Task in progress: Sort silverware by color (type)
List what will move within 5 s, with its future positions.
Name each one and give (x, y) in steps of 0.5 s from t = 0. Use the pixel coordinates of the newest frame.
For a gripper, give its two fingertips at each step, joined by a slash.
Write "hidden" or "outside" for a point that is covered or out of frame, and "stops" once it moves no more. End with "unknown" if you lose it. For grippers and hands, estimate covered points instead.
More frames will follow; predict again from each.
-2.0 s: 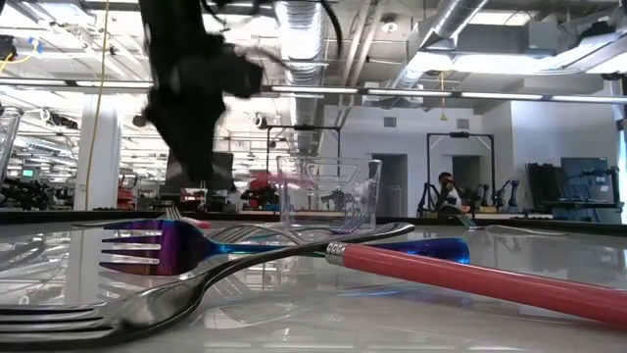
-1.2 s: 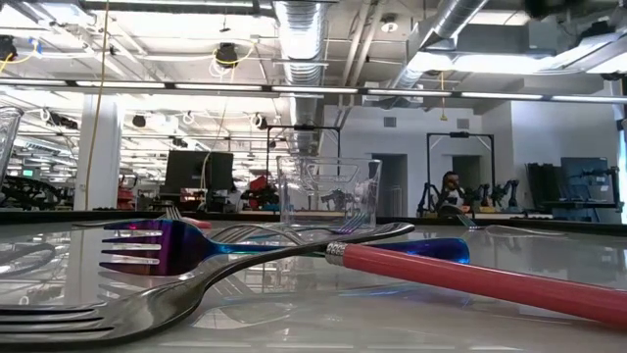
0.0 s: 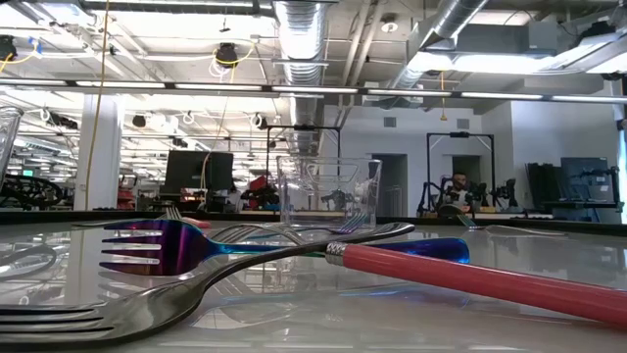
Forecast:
small iridescent fork: (509, 227) (509, 227) (509, 227) (509, 227) (509, 227) (509, 227) (509, 227) (509, 227) (509, 227) (463, 170) (319, 116)
robot's left gripper: outside outside outside outside (216, 21)/outside (246, 89)/(260, 62) (252, 105)/(259, 86) (261, 105)/(282, 85) (261, 103)/(283, 81) (217, 83)/(229, 61) (211, 67)/(214, 47)
robot's right gripper: outside outside outside/(299, 9) outside outside/(315, 40) (480, 164)/(487, 166) (477, 203)/(493, 202) (485, 227)/(500, 227) (499, 244)/(507, 243) (445, 165)/(446, 165) (316, 111)/(317, 112)

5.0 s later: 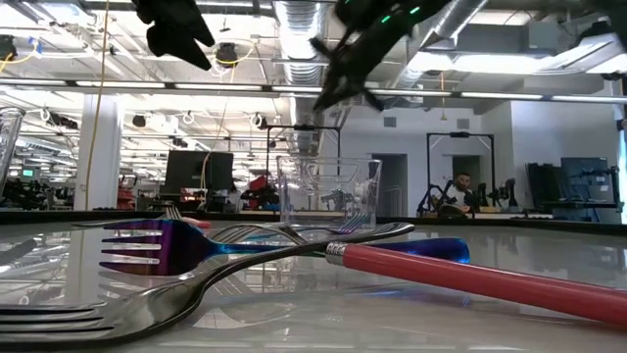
small iridescent fork: (319, 116) (322, 165) (327, 207) (328, 216) stops
small silver fork: (125, 223) (125, 223) (125, 223) (125, 223) (129, 223) (144, 222) (147, 195) (239, 56) (274, 42) (281, 54) (279, 60)
pink-handled fork: (188, 220) (188, 220) (188, 220) (188, 220) (188, 220) (192, 220) (200, 221) stops
robot's left gripper: (211, 67)/(214, 47) (193, 73)/(194, 54) (185, 104)/(202, 94) (138, 188)/(162, 200) (126, 224)/(152, 231) (127, 231)/(135, 233) (123, 200)/(123, 200) (259, 51)/(259, 50) (292, 30)/(292, 30) (293, 38)/(293, 38) (289, 53)/(289, 53)
robot's right gripper: (316, 111)/(317, 112) (312, 162)/(320, 166) (340, 94)/(353, 104) (393, 19)/(397, 34) (434, 62)/(438, 74) (430, 63)/(436, 76) (446, 47)/(450, 63) (406, 10)/(409, 32) outside outside/(322, 2) (293, 20)/(307, 34)

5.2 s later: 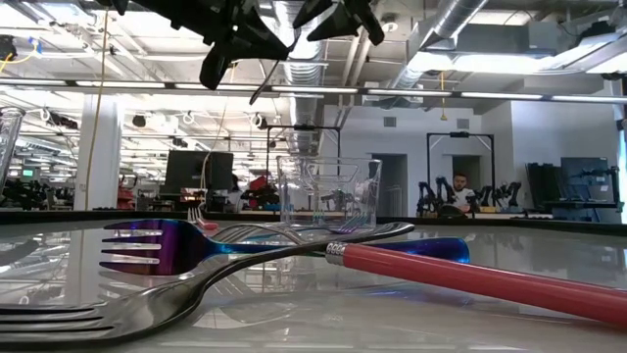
small iridescent fork: (318, 229) (318, 229) (318, 229) (318, 229) (318, 229) (318, 229) (318, 229) (318, 229) (318, 229) (316, 191) (312, 93)
robot's left gripper: (288, 54)/(288, 54) (285, 61)/(285, 60) (281, 67)/(286, 46) (280, 80)/(287, 61) (280, 83)/(287, 63) (267, 100)/(274, 79) (247, 133)/(253, 115) (285, 199)/(294, 192) (305, 243)/(318, 245) (307, 251)/(308, 251) (324, 91)/(324, 91)
robot's right gripper: (296, 26)/(310, 39) (294, 48)/(297, 51) outside outside outside outside outside outside outside outside (601, 14)/(599, 53)

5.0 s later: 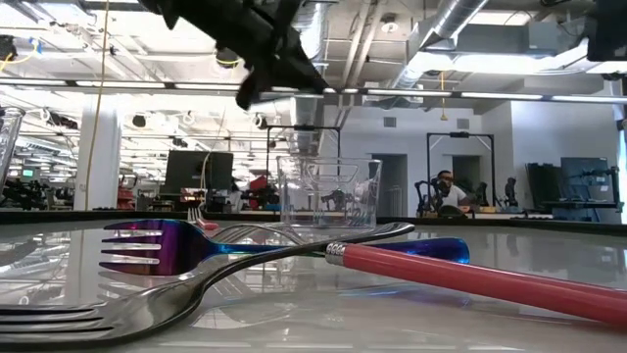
small iridescent fork: (312, 93) (314, 153) (331, 216) stops
pink-handled fork: (431, 272) (431, 272) (431, 272) (431, 272) (431, 272) (431, 272) (431, 272) (431, 272) (431, 271) (427, 255) (360, 167)
large silver fork: (191, 289) (191, 289) (191, 289) (191, 289) (191, 289) (191, 289) (191, 289) (191, 289) (190, 289) (190, 290) (167, 290)
large iridescent fork: (274, 249) (274, 249) (274, 249) (274, 249) (274, 249) (274, 249) (274, 249) (272, 251) (265, 261) stops
robot's left gripper: (324, 91)/(324, 91) (312, 139)/(312, 139) (310, 154)/(316, 147) (303, 99)/(309, 88) (191, 102)/(194, 92) (100, 31)/(85, 12) (86, 23)/(66, 2) (99, 25)/(85, 5) (93, 47)/(79, 30) (74, 46)/(56, 26) (66, 31)/(50, 7)
robot's right gripper: (601, 14)/(599, 53) (558, 33)/(561, 65) (559, 33)/(560, 66) (550, 28)/(543, 61) outside outside/(313, 13) (212, 124)/(253, 154) (211, 133)/(277, 182) (211, 235)/(296, 262) (266, 248)/(295, 254) (249, 139)/(251, 140)

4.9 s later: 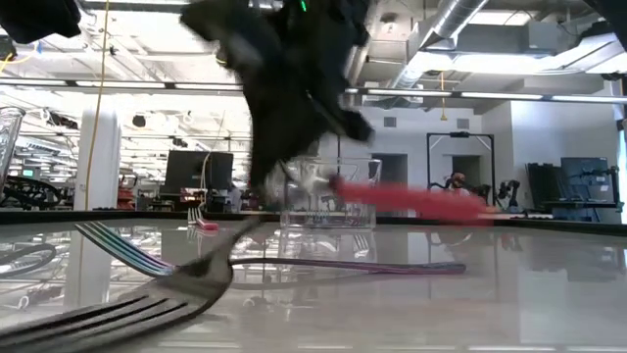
pink-handled fork: (377, 194) (289, 61) hidden hidden hidden hidden hidden hidden hidden hidden hidden
large silver fork: (171, 292) (147, 280) stops
robot's left gripper: (75, 32)/(59, 10) (102, 19)/outside outside outside outside outside outside outside outside outside outside
robot's right gripper: (255, 180)/(257, 181) (222, 11)/(223, 12) outside outside outside outside outside outside outside outside outside

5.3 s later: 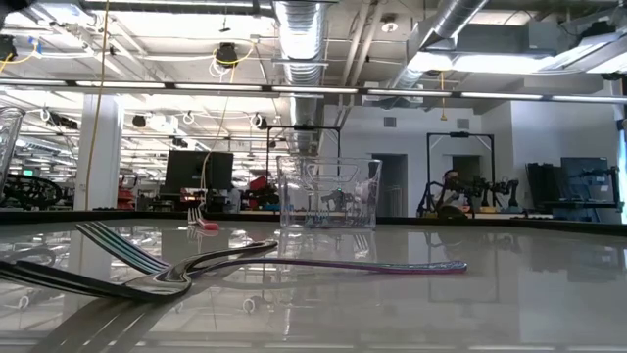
large silver fork: (147, 280) (147, 280) (147, 280) (148, 280) (153, 278) (201, 262) (299, 14) hidden hidden hidden hidden
large iridescent fork: (265, 261) (265, 261) (265, 261) (267, 261) (275, 262) (315, 261) (384, 255) stops
robot's right gripper: outside outside (195, 13)/(222, 103) (248, 136)/(204, 135) (277, 273)/(218, 250) (293, 255)/(290, 255) (375, 34)/(375, 35) outside outside outside outside/(584, 22)

